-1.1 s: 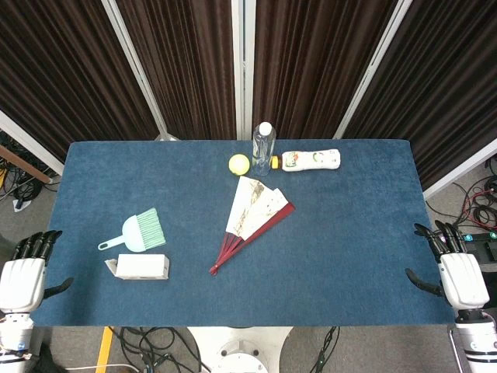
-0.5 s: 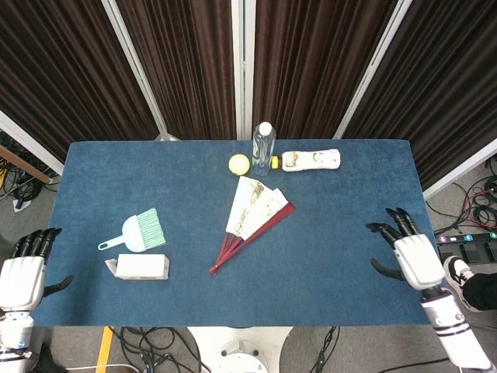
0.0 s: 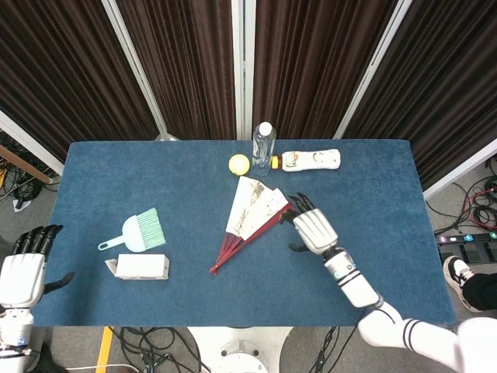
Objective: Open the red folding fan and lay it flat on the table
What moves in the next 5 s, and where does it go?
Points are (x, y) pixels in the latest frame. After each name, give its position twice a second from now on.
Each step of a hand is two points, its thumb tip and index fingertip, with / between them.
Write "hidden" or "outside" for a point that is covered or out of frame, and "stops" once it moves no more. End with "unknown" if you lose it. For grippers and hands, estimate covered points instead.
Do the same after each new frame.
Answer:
red folding fan: (253, 214) (253, 214) (253, 212) (252, 209) (252, 208) (251, 209) (244, 211) (228, 208) (213, 207) (209, 204) (224, 204)
left hand: (73, 274)/(62, 226) (75, 274)/(63, 227) (75, 274)/(61, 228) (73, 272)/(59, 226) (86, 260)/(74, 214) (122, 239)/(115, 193) (165, 222)/(162, 180) (199, 226)/(201, 196) (204, 220)/(207, 197) (194, 213)/(194, 199) (171, 211)/(171, 199)
right hand: (290, 246)/(280, 221) (257, 243)/(249, 226) (251, 242)/(243, 229) (244, 236)/(237, 226) (240, 228)/(233, 220) (240, 222)/(235, 215) (241, 221)/(235, 213) (222, 211)/(216, 202) (213, 208)/(208, 198) (211, 206)/(207, 197) (230, 209)/(226, 202)

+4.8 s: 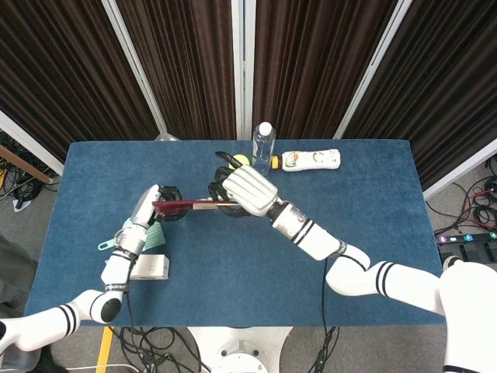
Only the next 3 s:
red folding fan: (214, 204) (239, 204) (248, 209) (259, 216) (267, 224) (262, 223) (261, 222)
left hand: (182, 210)/(181, 200) (155, 212)/(155, 197) (160, 214)/(165, 201) (180, 223)/(191, 203) (195, 235)/(213, 209) (189, 248)/(209, 205) (150, 229)/(151, 179)
right hand: (217, 206)/(214, 198) (250, 213)/(245, 208) (266, 236)/(260, 231) (280, 246)/(276, 237) (288, 247)/(275, 229) (305, 243)/(284, 216) (343, 242)/(331, 200)

